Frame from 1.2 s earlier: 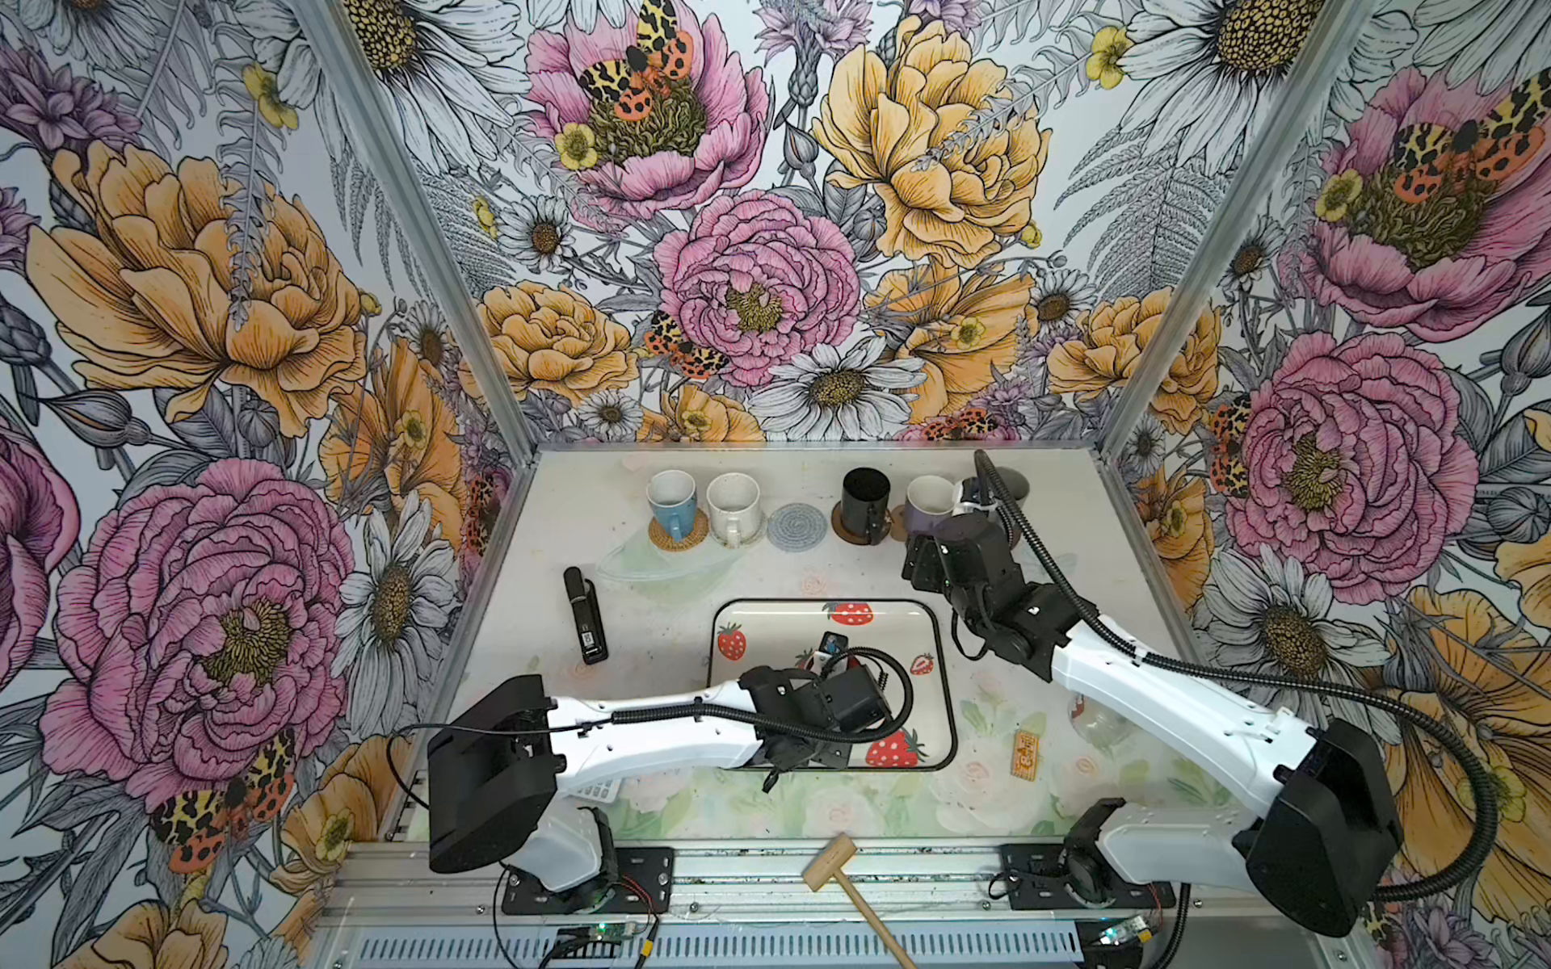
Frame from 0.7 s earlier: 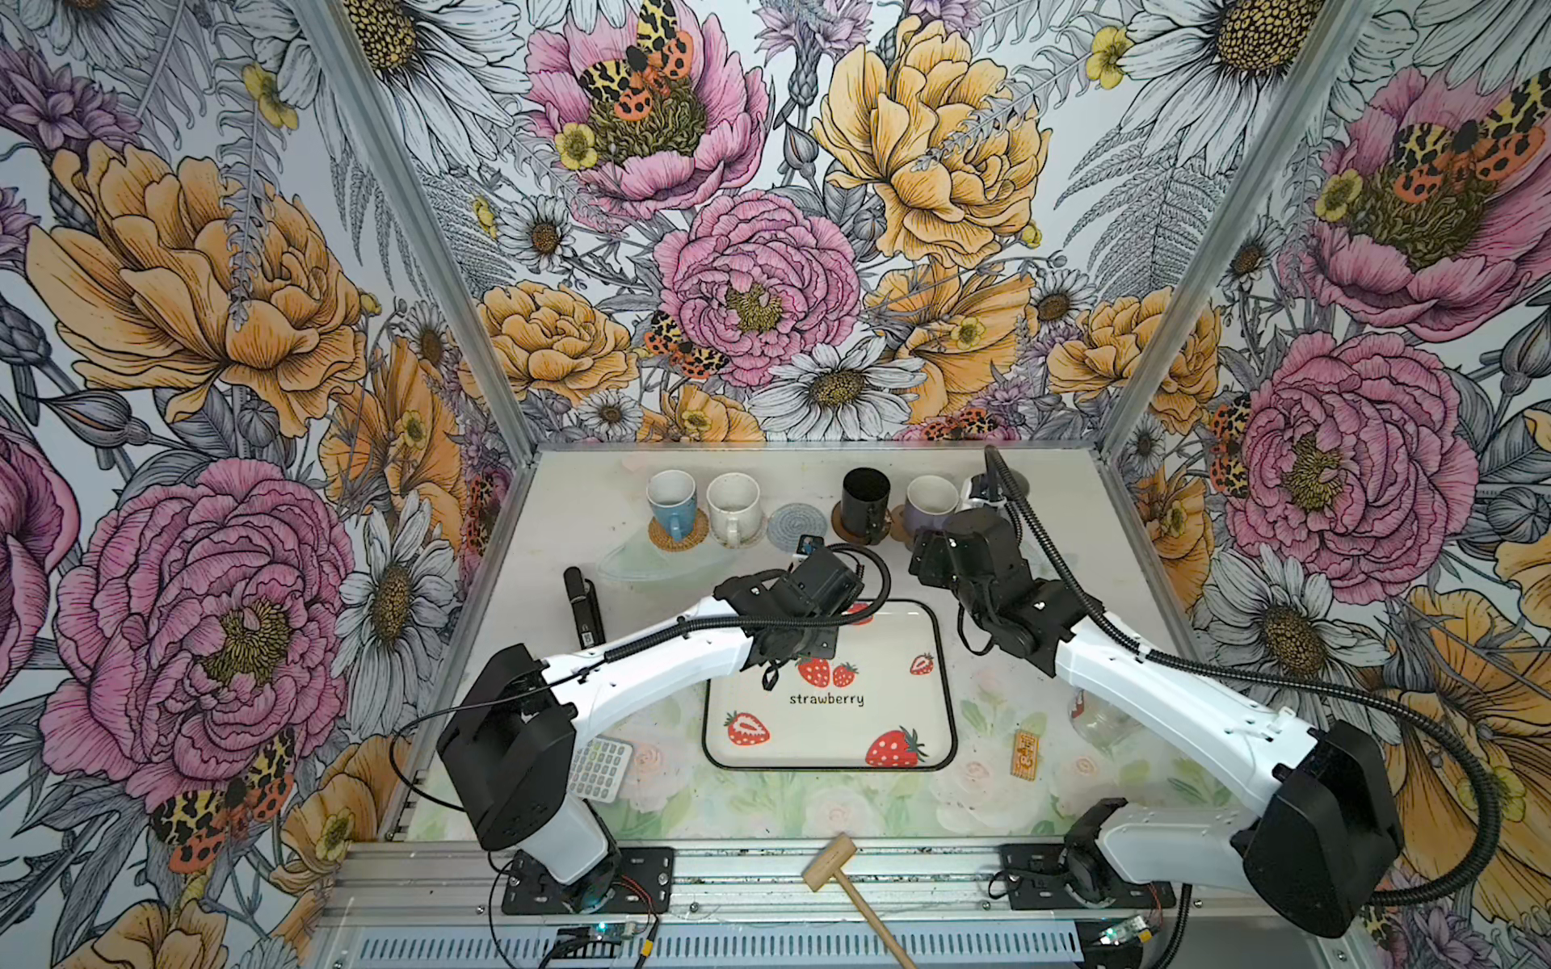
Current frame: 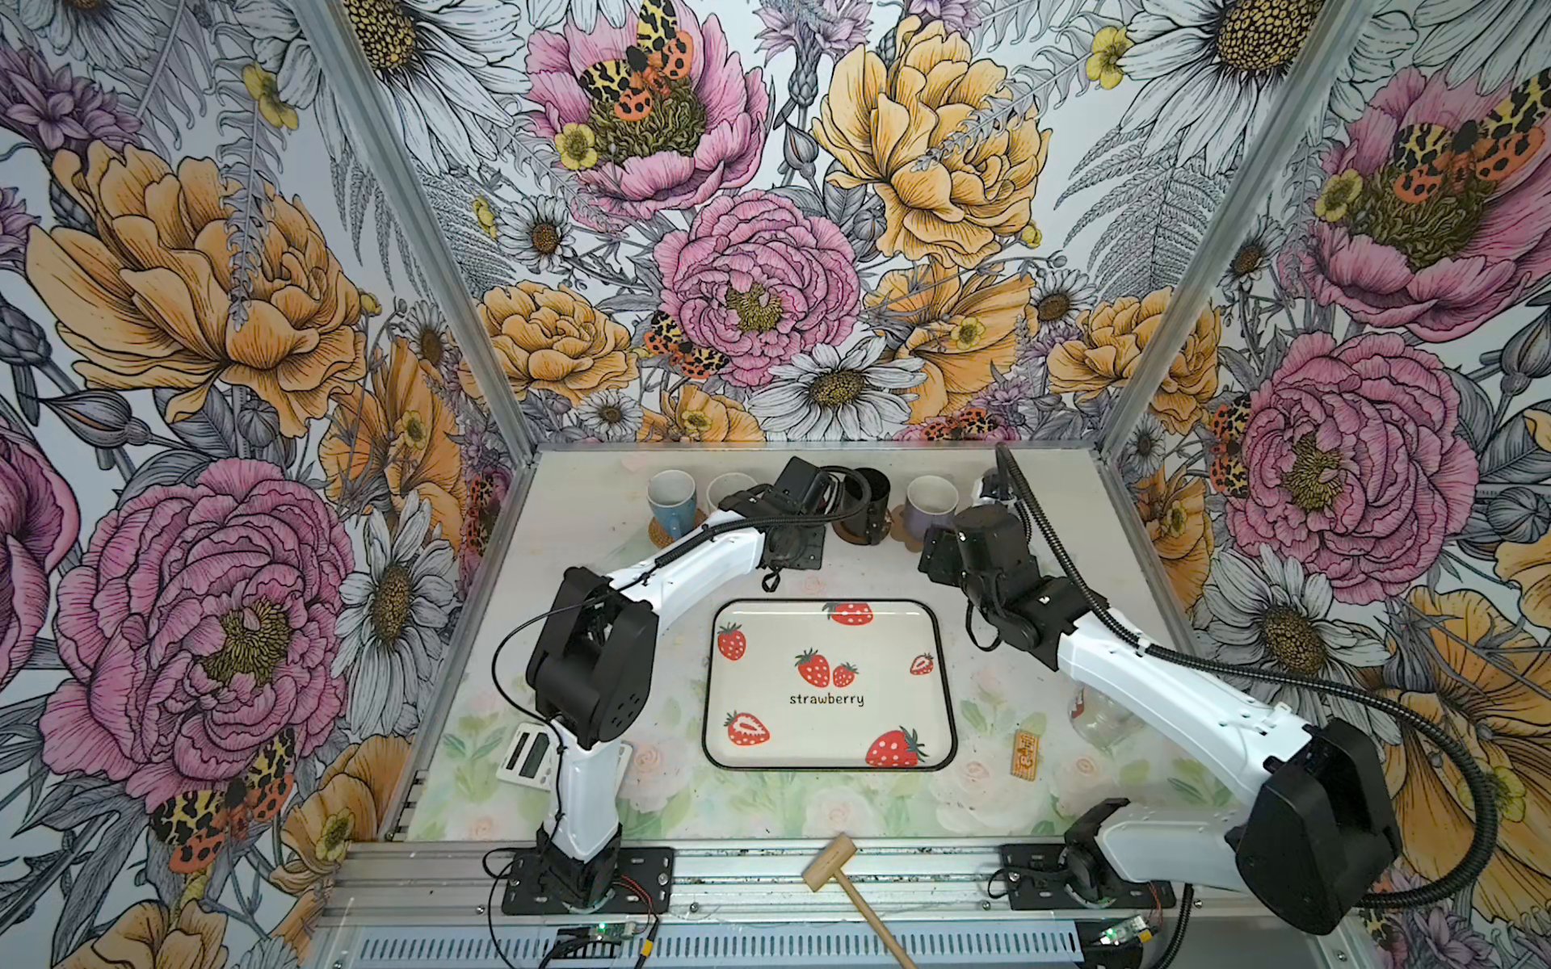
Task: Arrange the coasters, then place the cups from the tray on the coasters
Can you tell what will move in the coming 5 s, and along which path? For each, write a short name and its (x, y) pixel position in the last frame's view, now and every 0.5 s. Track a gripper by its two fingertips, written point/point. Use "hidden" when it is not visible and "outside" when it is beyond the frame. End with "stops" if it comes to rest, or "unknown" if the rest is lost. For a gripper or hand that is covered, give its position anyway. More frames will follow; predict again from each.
left gripper: (795, 523)/(812, 531) (794, 518)/(811, 526) (792, 514)/(809, 521) (790, 511)/(808, 518) (788, 510)/(810, 518) (771, 502)/(807, 518) (672, 537)/(727, 542) (540, 606)/(618, 581) (555, 582)/(626, 568) (566, 567)/(637, 556) (567, 564)/(639, 552)
right gripper: (926, 545)/(972, 533) (923, 549)/(967, 536) (919, 552)/(962, 538) (916, 552)/(960, 538) (916, 552)/(961, 538) (923, 549)/(975, 538) (974, 561)/(1044, 558) (1037, 589)/(1120, 591) (1023, 581)/(1097, 578) (1010, 568)/(1082, 567) (1006, 564)/(1078, 564)

